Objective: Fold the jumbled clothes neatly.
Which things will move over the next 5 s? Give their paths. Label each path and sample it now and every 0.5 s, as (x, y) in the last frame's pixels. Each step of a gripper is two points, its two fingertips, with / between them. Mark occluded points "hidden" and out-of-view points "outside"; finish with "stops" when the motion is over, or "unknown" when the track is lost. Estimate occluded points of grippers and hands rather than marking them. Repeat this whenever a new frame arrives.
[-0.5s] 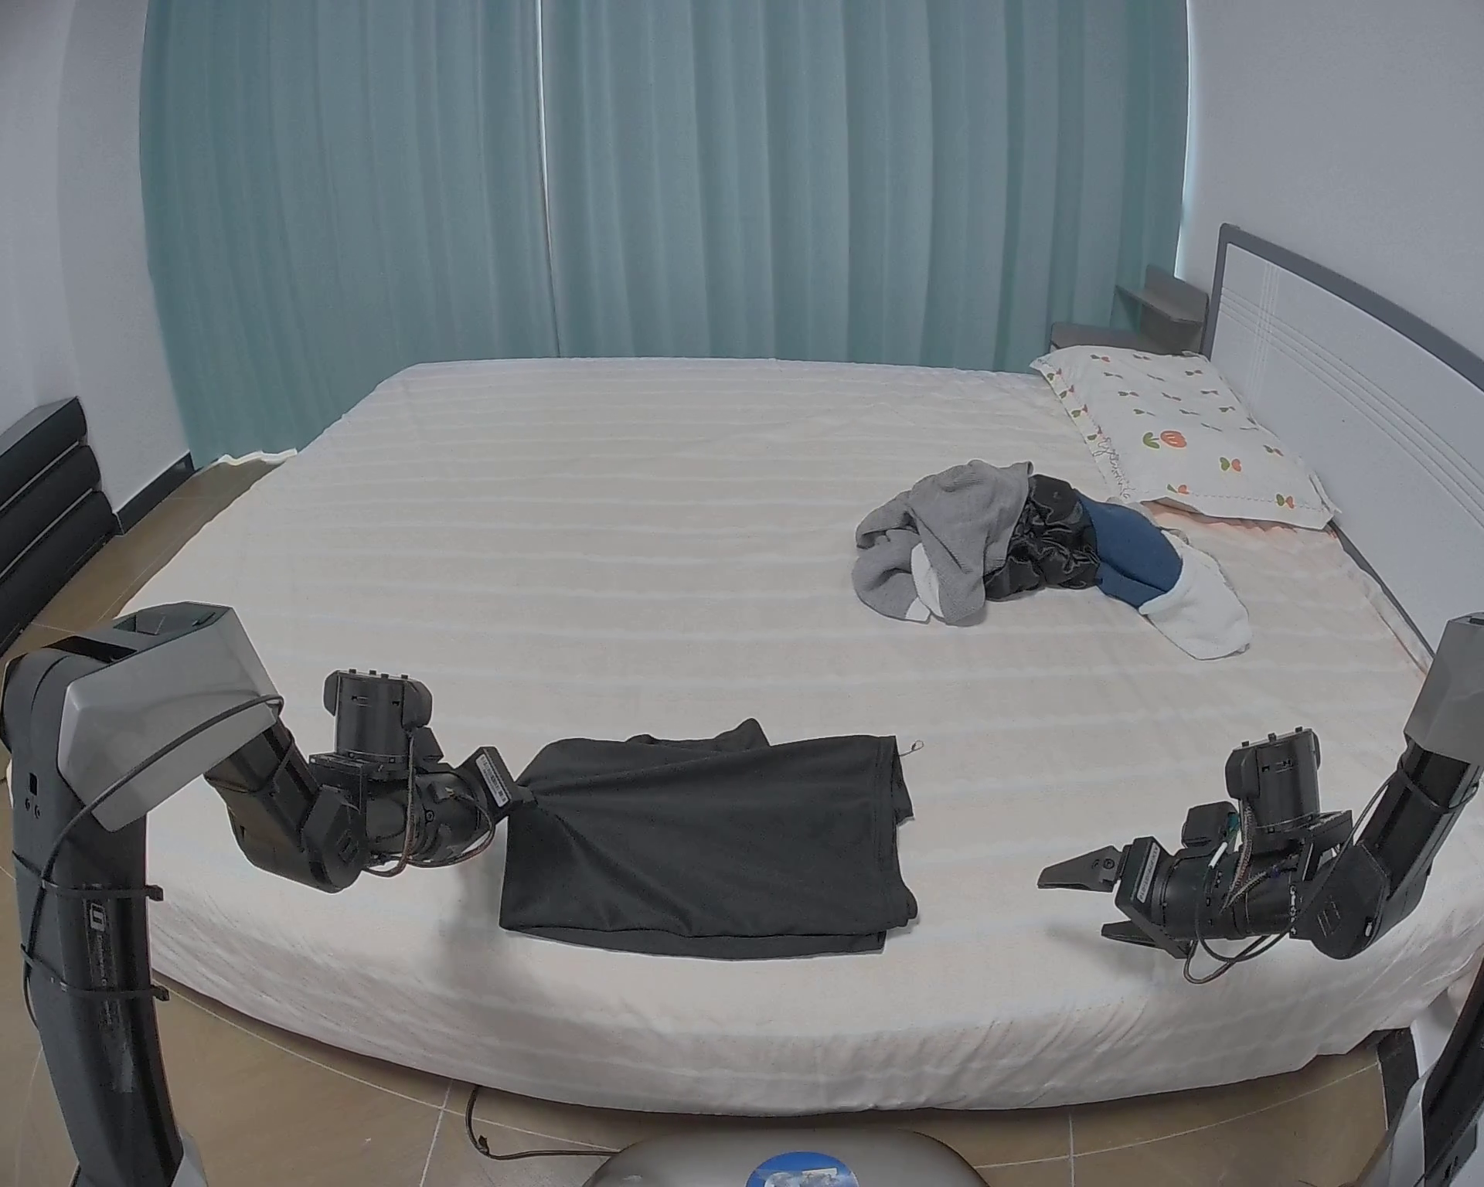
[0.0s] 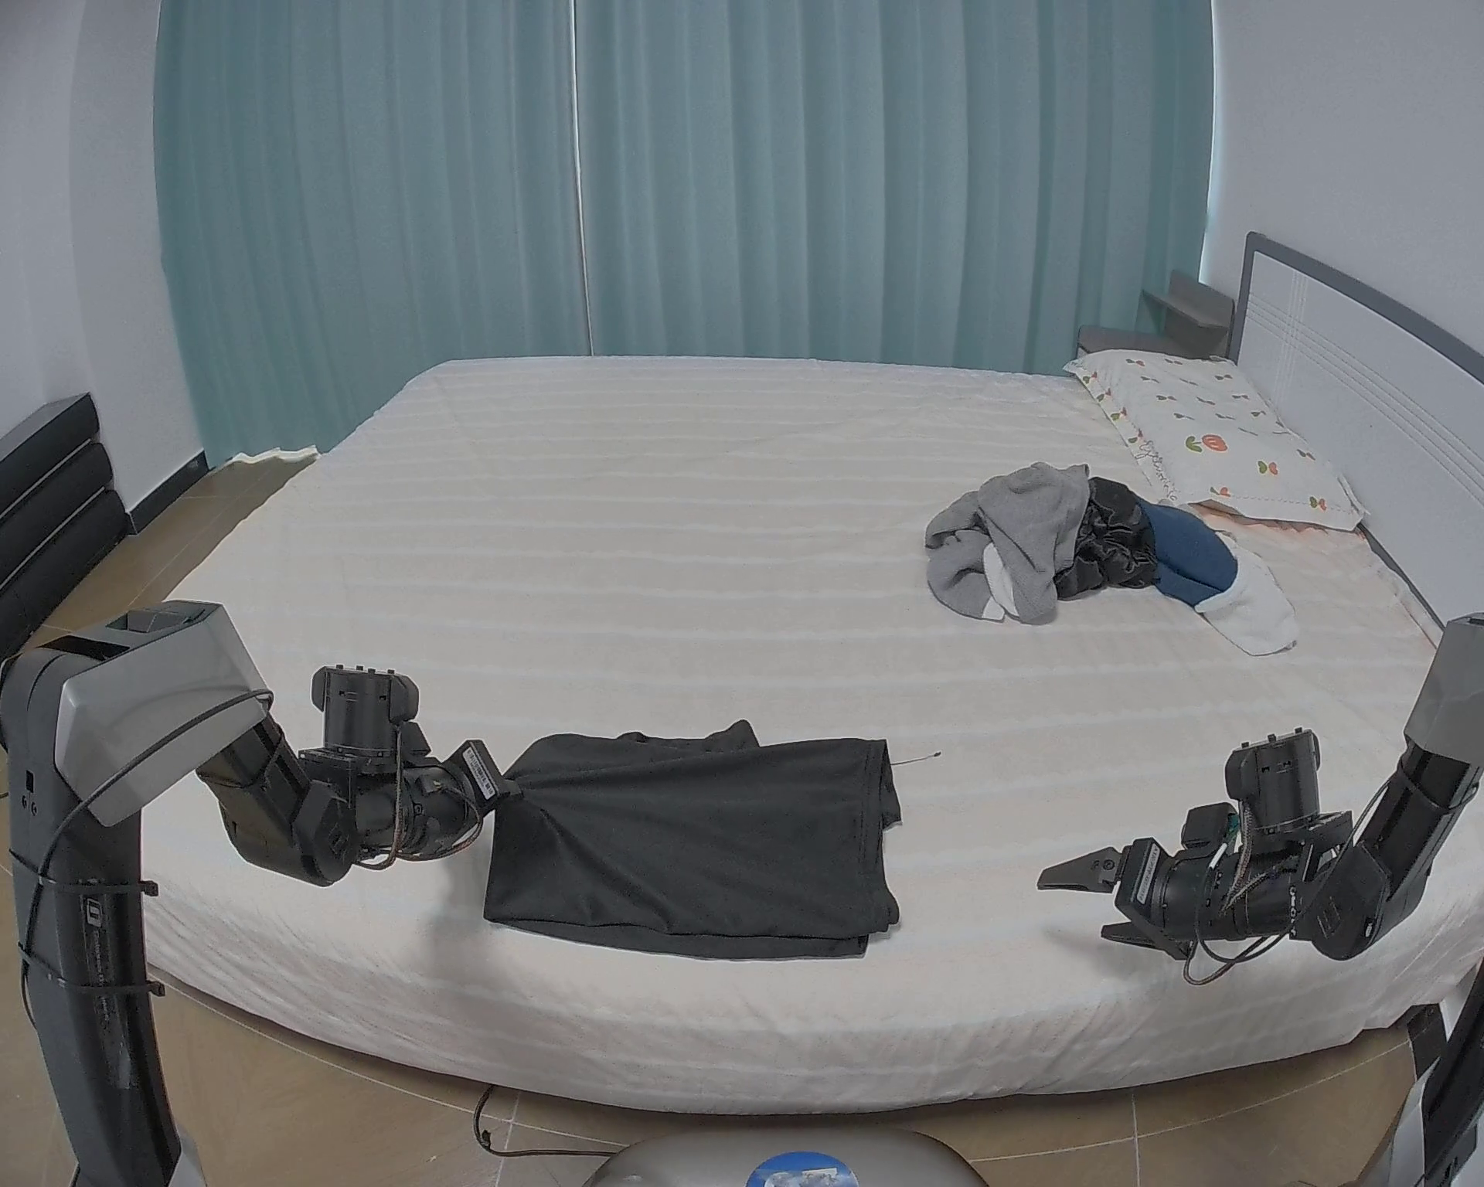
robot's left gripper: (510, 794)/(513, 791) (500, 798)/(504, 794) (499, 805)/(503, 801) (497, 808)/(502, 805) (495, 813)/(499, 810) (500, 825)/(504, 821) (480, 859)/(544, 807) (457, 837)/(522, 775) (384, 776)/(452, 703) (250, 699)/(325, 622) (72, 718)/(141, 652)
robot's right gripper: (1044, 870)/(1105, 920) (1046, 864)/(1107, 915) (1047, 864)/(1107, 915) (1046, 864)/(1107, 915) (1046, 863)/(1106, 914) (1046, 861)/(1106, 913) (1045, 862)/(1106, 913) (1032, 862)/(1101, 907) (1062, 779)/(1140, 825) (1223, 728)/(1297, 749) (1371, 842)/(1437, 812)

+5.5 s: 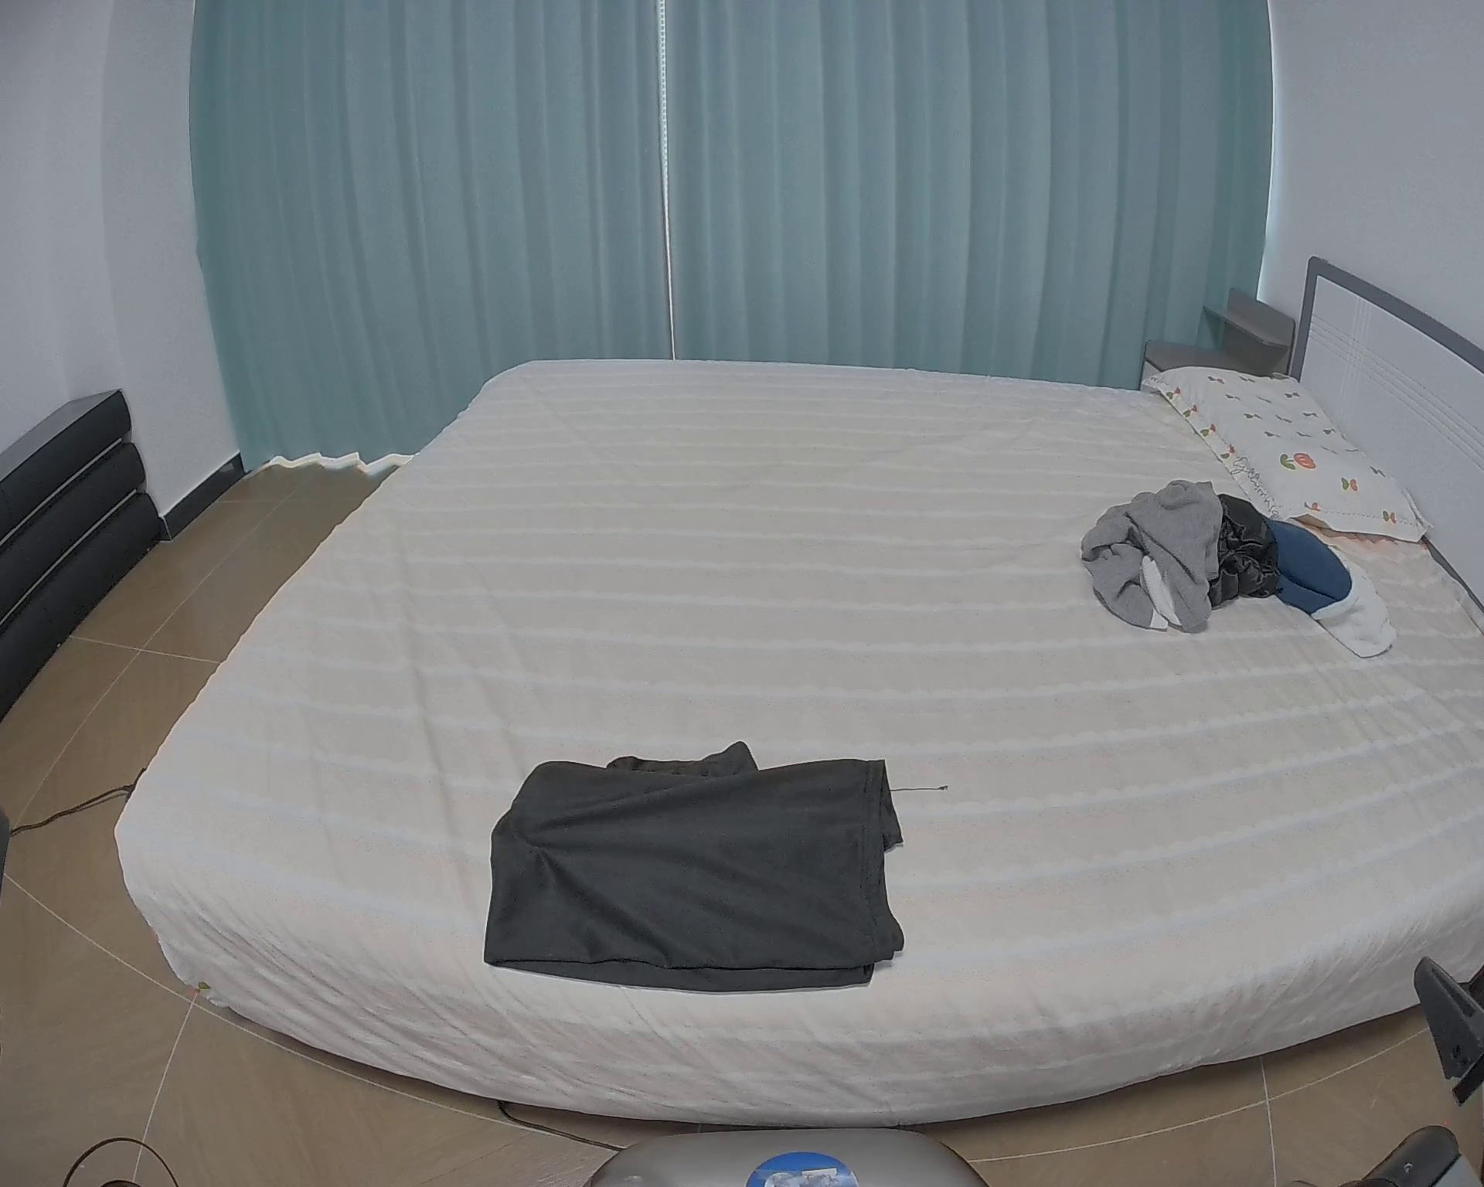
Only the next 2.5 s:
robot's left gripper: outside outside outside/(49, 943) (11, 942)/(105, 985) (65, 986)/(164, 1036) (68, 988)/(168, 1039)
robot's right gripper: (1436, 952)/outside (1480, 934)/outside (1481, 966)/outside (1456, 939)/outside (1412, 978)/(1482, 935) (1393, 998)/(1472, 944)

